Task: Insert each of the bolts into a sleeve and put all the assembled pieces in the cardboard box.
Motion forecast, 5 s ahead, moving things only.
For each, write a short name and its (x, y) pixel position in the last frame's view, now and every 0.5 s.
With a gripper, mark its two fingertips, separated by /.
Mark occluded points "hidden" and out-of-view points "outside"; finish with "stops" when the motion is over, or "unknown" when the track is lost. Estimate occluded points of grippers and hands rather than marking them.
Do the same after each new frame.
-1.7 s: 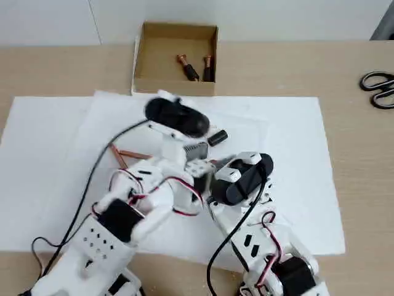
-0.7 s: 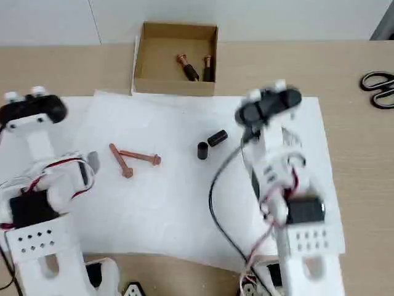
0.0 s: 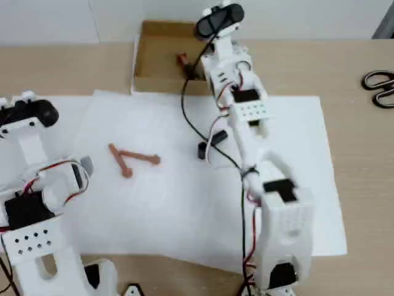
copper bolt: hidden hidden hidden (168, 71) (164, 72) (161, 74) stops
copper bolt with black sleeve: (188, 68) hidden hidden hidden hidden (176, 68) stops
left gripper: (57, 163)/(90, 157) (57, 163)/(90, 157) (58, 163)/(91, 158) (58, 164)/(91, 158) (59, 166)/(92, 160) (60, 167)/(93, 162) (60, 168)/(93, 163) stops
right gripper: (204, 55)/(214, 52) (194, 59)/(212, 50) (184, 63)/(210, 47) (181, 70)/(212, 49) (204, 84)/(232, 72) (226, 99)/(252, 94) (222, 117)/(244, 117) (204, 129)/(218, 138) (197, 132)/(206, 149) (195, 134)/(206, 152) (196, 137)/(208, 157)

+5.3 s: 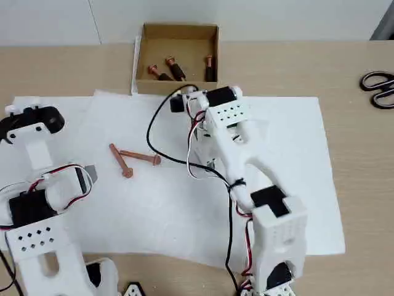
copper bolt: (121, 161) (121, 161) (121, 161) (120, 161) (120, 161) (119, 161) (119, 161) (119, 161) hidden hidden (103, 163)
white paper sheet: (167, 179) (167, 179) (167, 179) (166, 180) (165, 180) (165, 181) (165, 181) (166, 180) (169, 175) (172, 170) (171, 171)
left gripper: (61, 170)/(94, 165) (61, 170)/(94, 165) (61, 170)/(94, 165) (61, 170)/(94, 165) (65, 165)/(98, 161) (87, 152)/(118, 151) (109, 143)/(133, 146) (121, 140)/(133, 155) (129, 145)/(138, 158) (137, 150)/(143, 162) (141, 148)/(146, 155)
right gripper: (196, 139)/(209, 160) (191, 139)/(204, 162) (195, 142)/(204, 161) (197, 146)/(205, 158) (200, 140)/(208, 150) (206, 137)/(215, 148) (208, 138)/(217, 149) (211, 141)/(220, 152) (213, 141)/(222, 152) (215, 141)/(225, 152) (217, 139)/(226, 150)

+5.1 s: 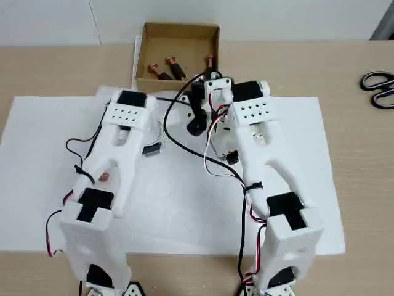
copper bolt: hidden hidden hidden hidden hidden hidden (127, 105) (123, 100) (118, 96) (135, 92) (168, 90)
left gripper: (142, 148)/(147, 154) (143, 135)/(150, 140) (144, 129)/(152, 134) (148, 129)/(156, 134) (137, 124)/(145, 128) (130, 117)/(140, 121) (126, 96)/(137, 99) (120, 93)/(131, 95) (114, 90)/(126, 91) (132, 89)/(143, 89) (164, 87)/(176, 87)
right gripper: (217, 139)/(226, 150) (220, 127)/(229, 138) (227, 126)/(236, 136) (231, 126)/(241, 136) (243, 125)/(252, 135) (242, 125)/(251, 135) (258, 110)/(272, 108) (246, 128)/(260, 124) (233, 145)/(247, 141) (224, 154)/(238, 150) (217, 158)/(230, 153)

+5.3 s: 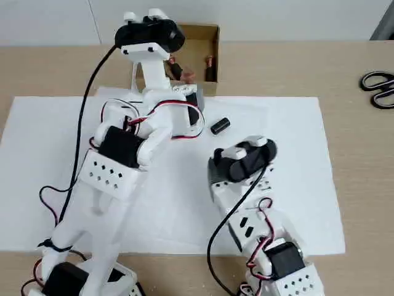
copper bolt: (188, 88) (199, 103) (207, 120) (206, 123) (206, 126) (206, 129) (206, 133) (207, 147) (208, 155) (208, 161) hidden
left gripper: (183, 86)/(195, 86) (193, 99)/(206, 97) (203, 118)/(215, 119) (202, 121)/(214, 121) (201, 124)/(214, 124) (201, 128)/(214, 128) (201, 130)/(214, 131) (202, 146)/(214, 148) (197, 146)/(215, 157) (185, 146)/(207, 162) (141, 144)/(167, 149)
right gripper: (212, 160)/(225, 155) (207, 163)/(220, 159) (201, 170)/(214, 165) (200, 170)/(213, 165) (200, 170)/(213, 165) (200, 170)/(213, 165) (204, 168)/(217, 164) (203, 168)/(215, 163) (203, 168)/(216, 163) (205, 164)/(218, 160) (212, 145)/(224, 141)

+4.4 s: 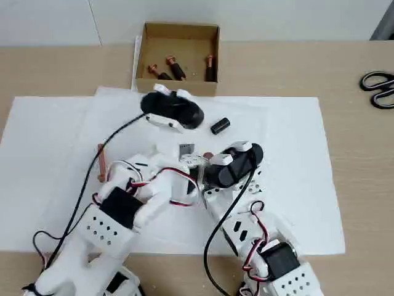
copper bolt: (208, 161) hidden hidden hidden hidden hidden hidden (196, 62) (200, 62) stops
left gripper: (193, 146)/(215, 164) (149, 144)/(175, 152) (106, 142)/(134, 139) (88, 141)/(118, 134) (88, 141)/(118, 134) (88, 141)/(118, 134) (85, 140)/(117, 134) (70, 139)/(110, 131) (53, 151)/(99, 143) (64, 155)/(107, 147) (74, 163)/(113, 154)
right gripper: (204, 168)/(217, 163) (210, 149)/(223, 144) (217, 130)/(230, 125) (212, 95)/(224, 91) (199, 51)/(209, 47) (195, 59)/(206, 56) (196, 40)/(220, 35) (209, 23)/(238, 18) (231, 65)/(263, 61) (231, 99)/(261, 99) (225, 119)/(251, 125)

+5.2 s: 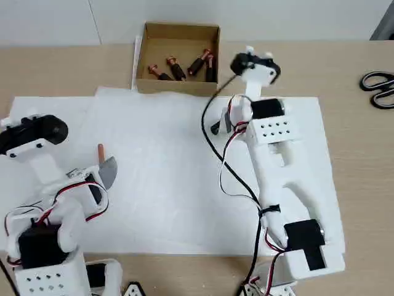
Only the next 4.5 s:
right gripper: (222, 125)/(247, 133) (224, 128)/(247, 140) (225, 127)/(245, 141) (221, 118)/(240, 133) (214, 113)/(232, 127) (211, 113)/(227, 128) (211, 114)/(225, 129) (211, 115)/(223, 130) (213, 117)/(223, 136) (213, 122)/(220, 141)

